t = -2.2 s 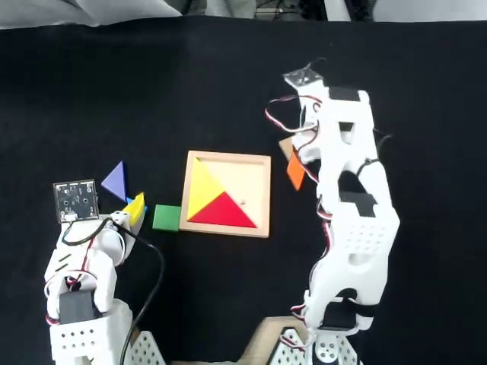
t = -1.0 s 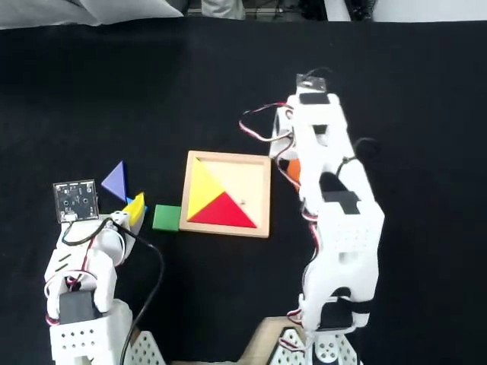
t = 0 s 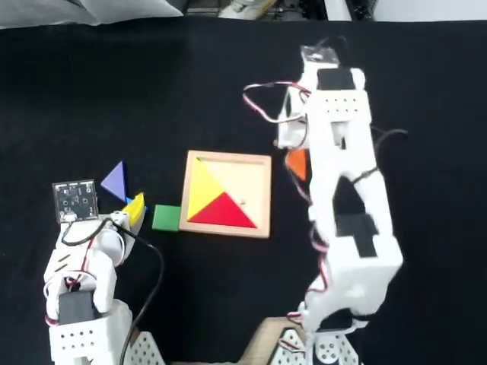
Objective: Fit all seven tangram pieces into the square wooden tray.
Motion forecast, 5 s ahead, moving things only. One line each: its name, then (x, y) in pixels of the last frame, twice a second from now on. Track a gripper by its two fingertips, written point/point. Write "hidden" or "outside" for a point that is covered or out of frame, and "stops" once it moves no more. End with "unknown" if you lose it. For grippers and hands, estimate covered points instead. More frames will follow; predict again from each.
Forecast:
orange parallelogram: (298, 158) (271, 182) (264, 190) (256, 198) (251, 204) stops
right gripper: (288, 152)/(306, 154) (261, 179)/(279, 176) (254, 187)/(272, 184) (247, 194)/(265, 192) (241, 201)/(260, 198) (240, 200)/(261, 198) (242, 180)/(262, 175) (243, 171)/(262, 166) (246, 167)/(265, 161) (272, 151)/(291, 150) (275, 138)/(296, 138)

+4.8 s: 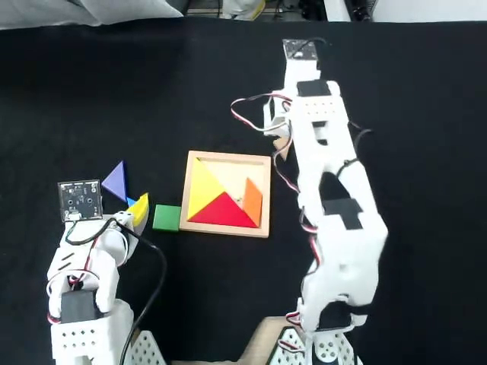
small tan triangle: (284, 145) (284, 145) (284, 145) (281, 146) (277, 147) (277, 147) (278, 148) (278, 148) (277, 144) (271, 146) (254, 172)
right gripper: (276, 137)/(297, 137) (272, 139)/(294, 139) (269, 140)/(291, 141) (269, 140)/(290, 140) (267, 142)/(288, 140) (266, 149)/(286, 141) (266, 151)/(286, 142) (267, 154)/(285, 142) (266, 148)/(284, 138) (260, 148)/(278, 141) (242, 170)/(261, 168)

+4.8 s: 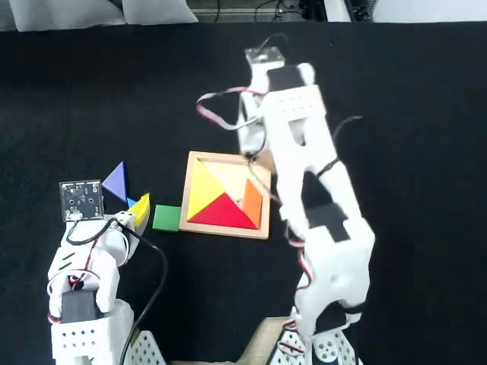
small tan triangle: (266, 160) (237, 190) stops
left gripper: (148, 194)/(145, 197) (148, 194)/(145, 197) (148, 194)/(145, 197) (148, 194)/(145, 197) (148, 194)/(145, 197) (147, 194)/(144, 197) (142, 193)/(139, 196) (137, 193)/(133, 196) (136, 203)/(132, 205) (126, 190)/(123, 192) (120, 173)/(116, 175)
right gripper: (253, 159)/(272, 155) (226, 188)/(245, 186) (225, 189)/(245, 189) (226, 186)/(247, 186) (230, 176)/(249, 174) (232, 181)/(251, 178) (243, 175)/(262, 172) (254, 170)/(273, 166) (266, 163)/(284, 161) (270, 163)/(289, 161) (282, 160)/(301, 160)

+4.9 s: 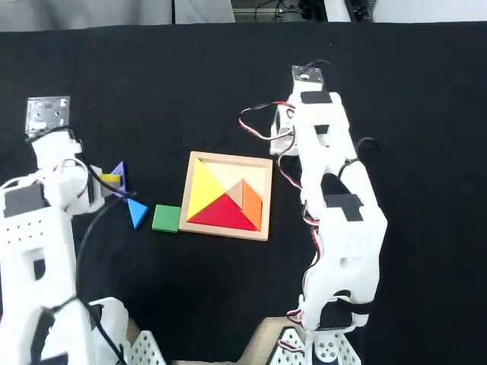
purple triangle: (116, 182) (116, 182) (116, 182) (124, 189) (120, 193) (112, 196) stops
small blue triangle: (137, 211) (137, 211) (137, 211) (137, 212) (131, 221) (124, 233) (121, 237) stops
left gripper: (121, 178)/(118, 180) (115, 153)/(108, 154) (120, 157)/(107, 159) (155, 172)/(136, 182) (150, 173)/(124, 191) (132, 170)/(101, 197) (123, 169)/(94, 206) (121, 170)/(96, 211) (120, 171)/(97, 210) (120, 173)/(98, 209) (120, 172)/(100, 206)

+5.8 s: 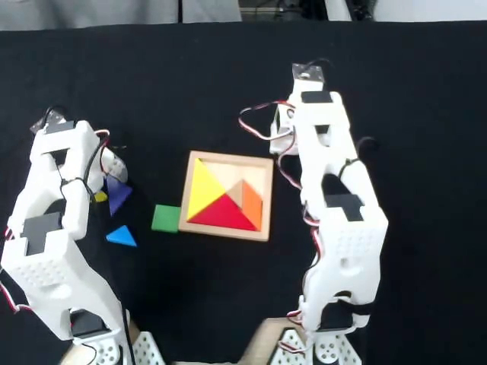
purple triangle: (116, 193) (116, 195) (116, 195) (116, 196) (116, 196) (116, 202) (115, 206) stops
left gripper: (120, 168)/(104, 198) (130, 177)/(101, 202) (136, 184)/(99, 200) (137, 186)/(99, 198) (139, 189)/(102, 198) (134, 185)/(106, 197) (134, 187)/(105, 196) (137, 196)/(101, 200) (136, 203)/(101, 202) (135, 208)/(101, 202) (136, 209)/(101, 202)

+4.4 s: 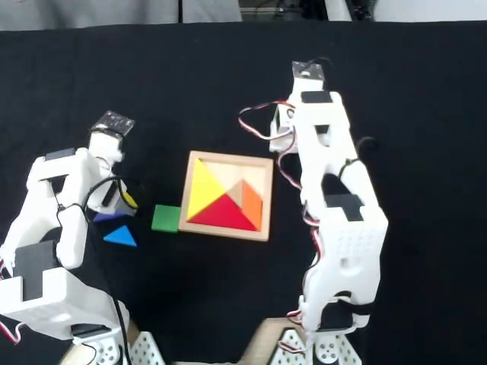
purple triangle: (112, 208) (112, 208) (112, 208) (112, 208) (109, 204) (106, 202) (107, 202) (109, 202) (114, 203) (120, 209) (124, 212)
left gripper: (135, 208)/(101, 202) (136, 209)/(101, 202) (134, 210)/(102, 202) (132, 211)/(103, 202) (127, 202)/(100, 197) (126, 200)/(95, 194) (131, 208)/(96, 195) (133, 211)/(101, 196) (132, 207)/(105, 197) (137, 211)/(111, 202) (140, 213)/(115, 205)

